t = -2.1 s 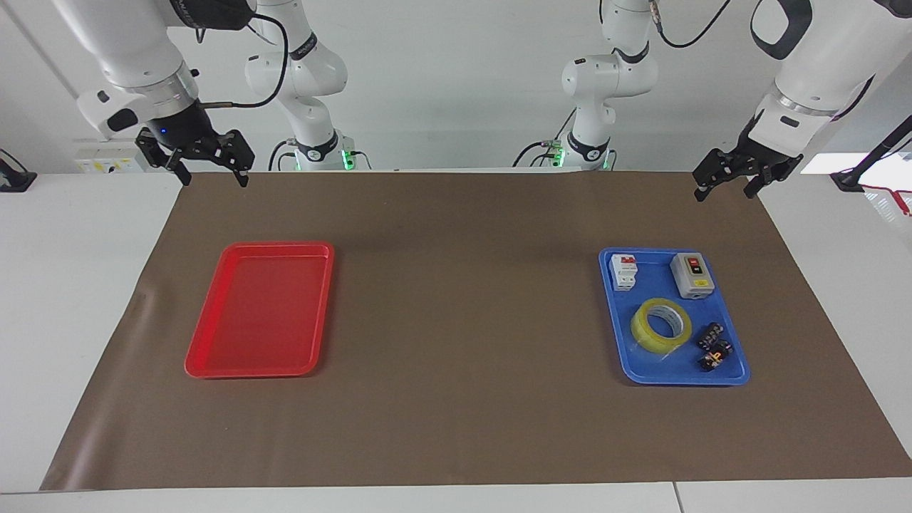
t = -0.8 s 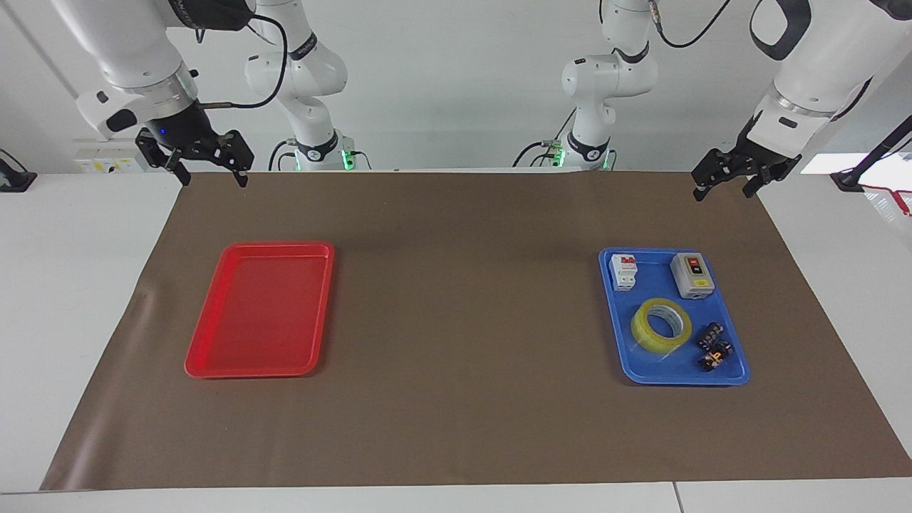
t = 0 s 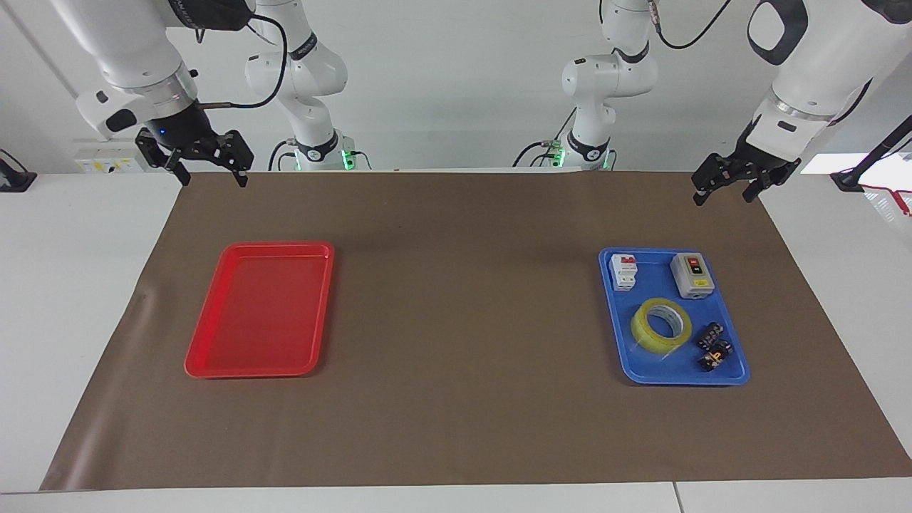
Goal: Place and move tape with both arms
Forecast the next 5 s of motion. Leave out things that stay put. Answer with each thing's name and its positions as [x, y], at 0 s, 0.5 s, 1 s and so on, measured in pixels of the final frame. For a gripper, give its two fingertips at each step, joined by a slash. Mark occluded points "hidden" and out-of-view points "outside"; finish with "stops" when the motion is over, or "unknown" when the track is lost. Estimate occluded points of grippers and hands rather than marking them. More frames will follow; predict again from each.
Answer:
yellow tape roll: [661, 325] [661, 325] [661, 325] [661, 325] [662, 319] [650, 308] [583, 294] [494, 284] [461, 286] stops
robot's left gripper: [702, 200]/[748, 196] [700, 254]/[742, 249] [684, 306]/[722, 301] [672, 320]/[709, 315] [674, 323]/[685, 321] [676, 306]/[685, 305] [591, 294]/[599, 292] [508, 283]/[516, 281] [476, 284]/[484, 282] [481, 285]/[489, 283] [483, 287]/[494, 284]

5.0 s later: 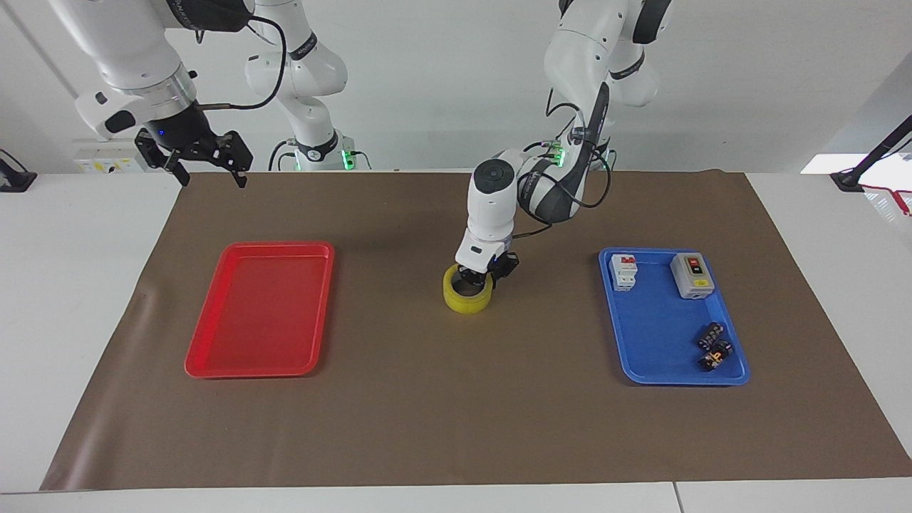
yellow tape roll: [467, 288] [475, 292] [475, 292] [475, 292] [475, 292] [475, 292] [474, 289] [473, 284] [430, 285] [329, 283] [281, 289]
robot's left gripper: [483, 287]/[494, 284] [506, 288]/[542, 277] [577, 273]/[617, 262] [656, 248]/[698, 240] [689, 227]/[733, 220] [701, 219]/[744, 210] [709, 214]/[753, 206] stops
robot's right gripper: [188, 181]/[241, 183] [191, 183]/[244, 185] [276, 213]/[328, 209] [404, 277]/[448, 272] [433, 299]/[470, 290] [432, 300]/[468, 289] [438, 300]/[468, 290] [450, 297]/[458, 295] [413, 298]/[422, 297] [293, 292]/[303, 290] [250, 305]/[260, 301]

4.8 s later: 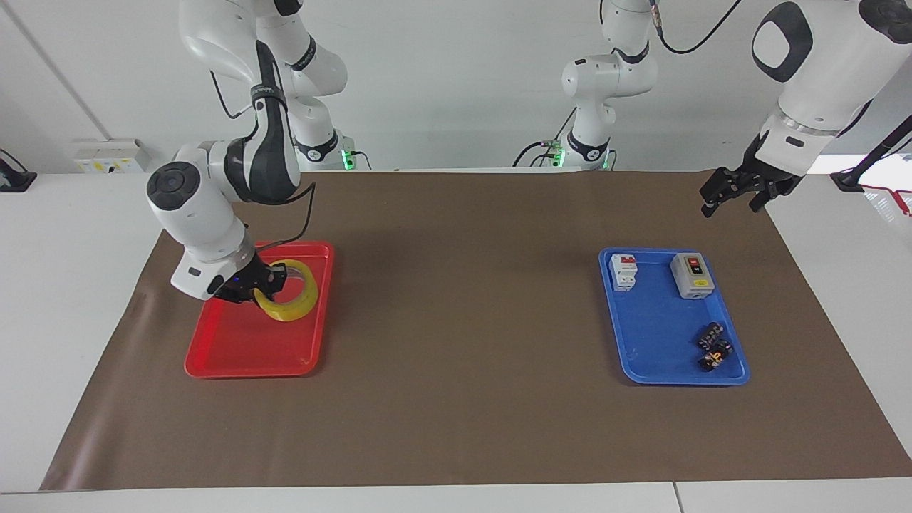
robot's right gripper: [260, 305]/[270, 301] [249, 303]/[258, 300] [250, 306]/[259, 303] [240, 308]/[266, 300] [227, 301]/[271, 294] [207, 249]/[258, 251] [172, 190]/[223, 197] [181, 190]/[232, 197] [183, 191]/[233, 198] [188, 185]/[240, 191] [192, 186]/[244, 191]

